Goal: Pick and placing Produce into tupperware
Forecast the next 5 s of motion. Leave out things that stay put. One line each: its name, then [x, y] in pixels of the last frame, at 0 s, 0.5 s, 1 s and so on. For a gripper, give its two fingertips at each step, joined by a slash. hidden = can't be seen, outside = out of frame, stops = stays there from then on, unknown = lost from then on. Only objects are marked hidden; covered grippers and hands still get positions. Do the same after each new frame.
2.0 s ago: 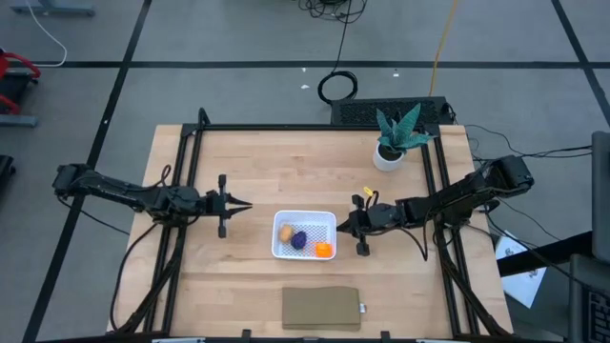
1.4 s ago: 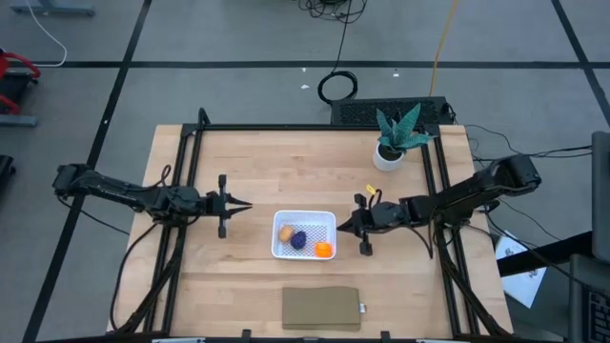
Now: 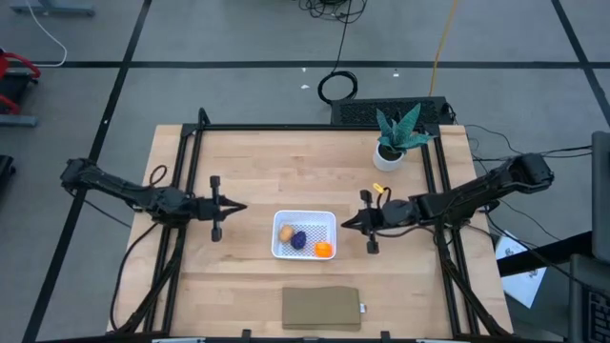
robot's left gripper: [248, 207]/[248, 208] [241, 207]/[241, 208] [241, 207]/[241, 208] [241, 207]/[241, 209] [241, 208]/[241, 208] [240, 221]/[240, 221] [238, 200]/[238, 200] [228, 198]/[228, 198] [230, 193]/[230, 193] [236, 192]/[236, 192] [239, 198]/[239, 198]
robot's right gripper: [341, 225]/[341, 225] [355, 207]/[355, 207] [376, 200]/[376, 200] [389, 198]/[389, 198] [384, 203]/[384, 203] [382, 205]/[382, 205] [382, 205]/[382, 205] [382, 205]/[382, 205] [381, 195]/[381, 195] stops

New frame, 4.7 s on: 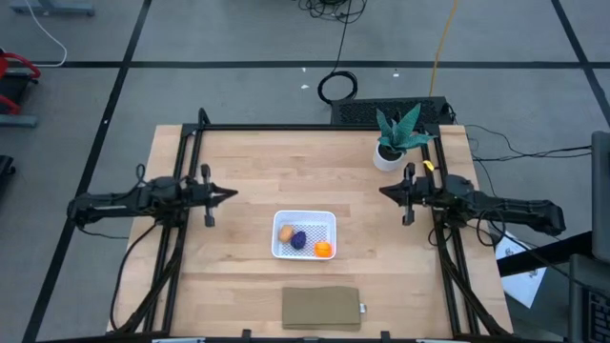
robot's left gripper: [238, 192]/[238, 193] [239, 204]/[239, 204] stops
robot's right gripper: [380, 190]/[380, 190] [378, 199]/[378, 199] stops

